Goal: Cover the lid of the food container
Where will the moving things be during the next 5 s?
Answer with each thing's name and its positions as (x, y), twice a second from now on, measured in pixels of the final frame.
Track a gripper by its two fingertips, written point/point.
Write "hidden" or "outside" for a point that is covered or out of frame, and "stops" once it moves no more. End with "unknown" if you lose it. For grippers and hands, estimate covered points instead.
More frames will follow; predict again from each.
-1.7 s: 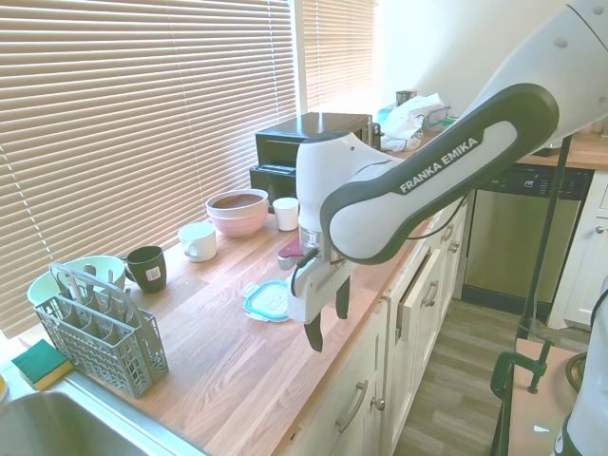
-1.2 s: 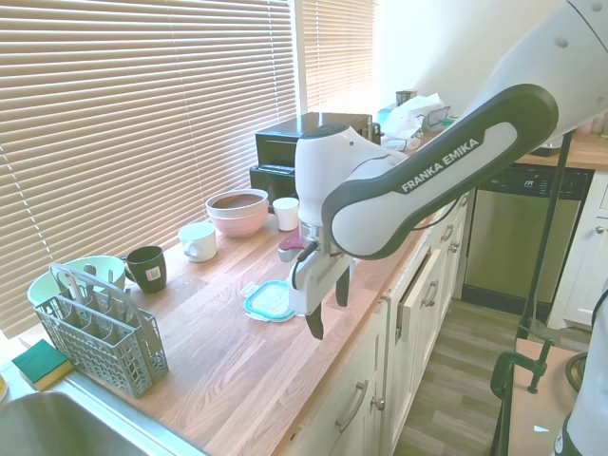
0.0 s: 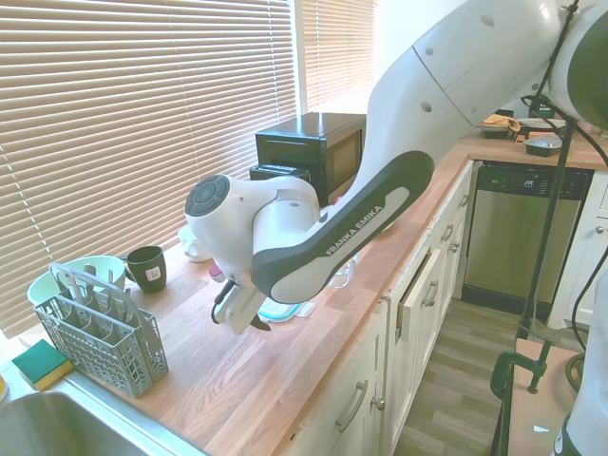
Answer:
gripper: (287, 291)/(265, 323) (274, 289)/(253, 321) (274, 289)/(254, 320) (273, 288)/(252, 319) (276, 287)/(256, 318) (278, 284)/(259, 315) (278, 282)/(261, 314) (278, 282)/(261, 314) (275, 288)/(263, 315) (273, 299)/(268, 311) (271, 306)/(271, 306)

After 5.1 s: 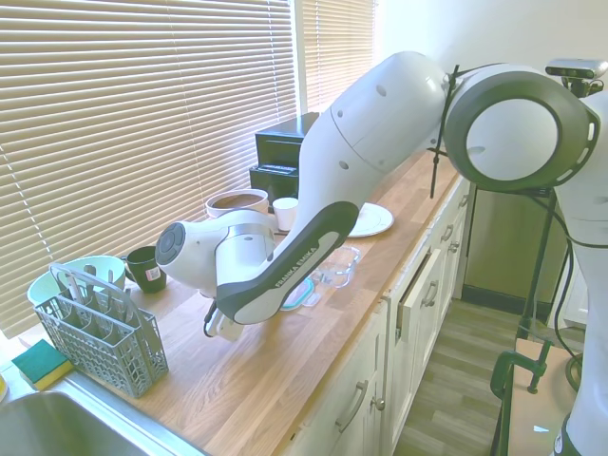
clear lid with blue rim: (282, 291) (278, 290) (278, 287) (282, 280) (285, 273) (286, 267) (289, 261) (293, 255) (298, 249) (301, 247) (309, 248)
gripper: (271, 305)/(271, 306) (266, 302)/(266, 302) (263, 287)/(263, 287) (268, 269)/(268, 269) (276, 252)/(276, 252) (282, 241)/(282, 241) (285, 234)/(285, 234) (292, 223)/(292, 223) (295, 221)/(295, 221) (299, 219)/(299, 219) (307, 223)/(307, 223)

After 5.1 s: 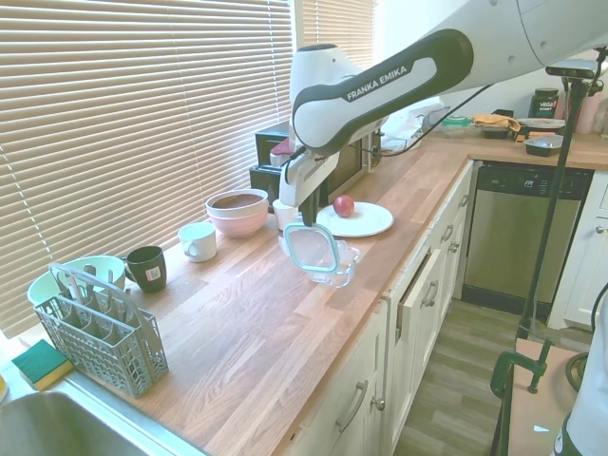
clear lid with blue rim: (311, 248) (316, 246) (319, 243) (322, 246) (323, 250) (325, 254) stops
gripper: (308, 222)/(308, 222) (314, 219)/(314, 219) (326, 215)/(326, 215) (334, 219)/(334, 219) (336, 222)/(336, 222) (342, 230)/(342, 230) (345, 237)/(345, 237) (341, 224)/(341, 224) (324, 216)/(324, 216) (325, 224)/(325, 224) (328, 234)/(326, 236)

